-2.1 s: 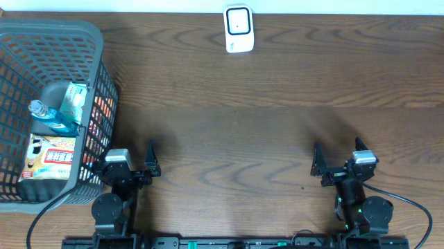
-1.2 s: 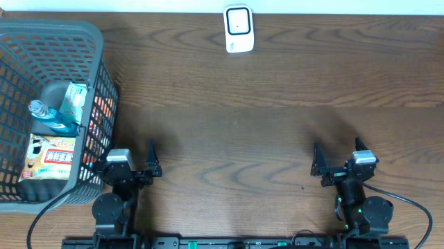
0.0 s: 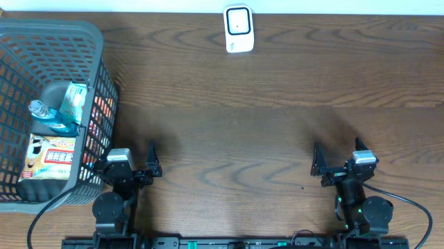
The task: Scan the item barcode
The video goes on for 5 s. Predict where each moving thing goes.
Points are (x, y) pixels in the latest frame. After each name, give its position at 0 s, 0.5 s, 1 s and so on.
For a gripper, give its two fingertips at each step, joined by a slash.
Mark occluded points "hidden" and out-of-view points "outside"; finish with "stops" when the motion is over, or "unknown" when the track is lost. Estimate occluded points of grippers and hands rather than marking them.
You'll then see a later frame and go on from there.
robot's left gripper: (115, 143)/(151, 141) (115, 143)/(151, 141) (116, 146)/(152, 144) (110, 145)/(148, 143) (107, 147)/(146, 145) (108, 143)/(148, 142) (127, 140)/(165, 146) (123, 129)/(162, 133) (116, 126)/(156, 127) (108, 129)/(149, 128) (106, 130)/(148, 128)

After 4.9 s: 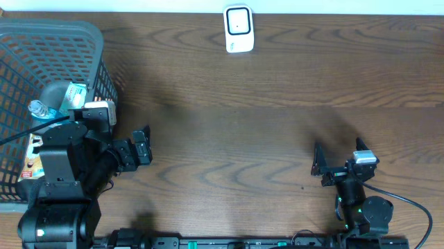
blue mouthwash bottle: (55, 119) (55, 119) (55, 119) (55, 119) (55, 119) (55, 119) (55, 119) (55, 119) (55, 119) (57, 116) (50, 110)
robot's left gripper: (106, 130)/(148, 128) (102, 132)/(144, 129) (83, 121)/(129, 115) (78, 116)/(125, 107) (65, 113)/(115, 102) (22, 103)/(72, 78) outside/(29, 78) (19, 125)/(41, 92) (40, 127)/(61, 99) (48, 115)/(53, 108) (43, 113)/(50, 104)

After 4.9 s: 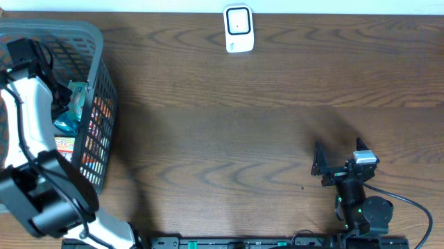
blue mouthwash bottle: (58, 115) (33, 90) (72, 70) (156, 74) (209, 99) (223, 112) (236, 117) (249, 122) (249, 123) (251, 127) (251, 122)
robot's left gripper: (47, 116)/(54, 108) (2, 98)/(9, 84) (57, 78)/(66, 67) (153, 73)/(164, 68) (200, 91)/(212, 90) (218, 107)/(229, 107) (236, 114)/(247, 114) (240, 118)/(252, 119) (240, 119)/(251, 119) (235, 121)/(251, 121) (219, 135)/(249, 135)

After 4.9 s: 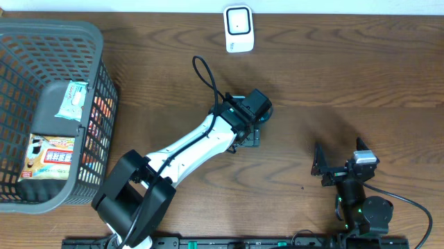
robot's left gripper: (219, 135)/(249, 136) (219, 126)/(252, 126) (210, 113)/(246, 116) (158, 94)/(200, 93) (62, 80)/(109, 62) (25, 131)/(48, 92) (46, 133)/(68, 99) (54, 138)/(75, 107) (62, 143)/(82, 113) (62, 156)/(81, 127) (71, 162)/(89, 136)

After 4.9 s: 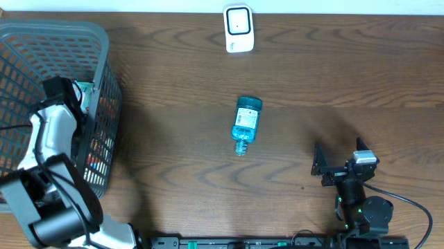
yellow snack bag: (58, 158) (58, 157) (58, 157) (59, 157) (59, 158) (60, 158) (59, 158) (58, 155) (45, 140) (36, 92) (114, 79)
red candy bar: (95, 127) (92, 125) (90, 124) (91, 123) (94, 123) (97, 122) (101, 117) (101, 117) (98, 108) (98, 108) (99, 113)
robot's left gripper: (69, 161)/(88, 134) (69, 164)/(87, 137) (59, 160)/(64, 151) (64, 159)/(65, 156) (49, 137)/(50, 134) (49, 146)/(54, 135) (52, 167)/(68, 134) (65, 157)/(69, 150) (43, 137)/(45, 134) (20, 100)/(22, 96) (145, 76)/(148, 76)

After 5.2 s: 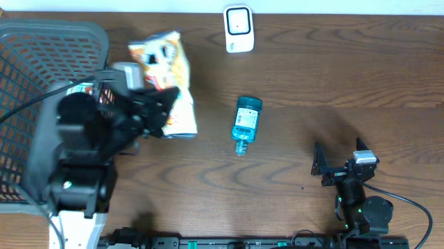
blue mouthwash bottle: (246, 124) (246, 124) (246, 124) (246, 124) (246, 124) (251, 122) (255, 120) stops
yellow snack bag: (164, 86) (189, 100) (202, 113) (209, 122) (218, 128) (222, 130) (222, 132) stops
robot's left gripper: (176, 90)/(179, 90) (201, 104)/(204, 104) (198, 114)/(201, 114) (214, 126)/(217, 127) (222, 129)/(225, 130) (221, 136)/(223, 137) (221, 136)/(224, 137) (206, 134)/(230, 143) (189, 115)/(220, 125) (148, 103)/(191, 109) (109, 99)/(159, 95)

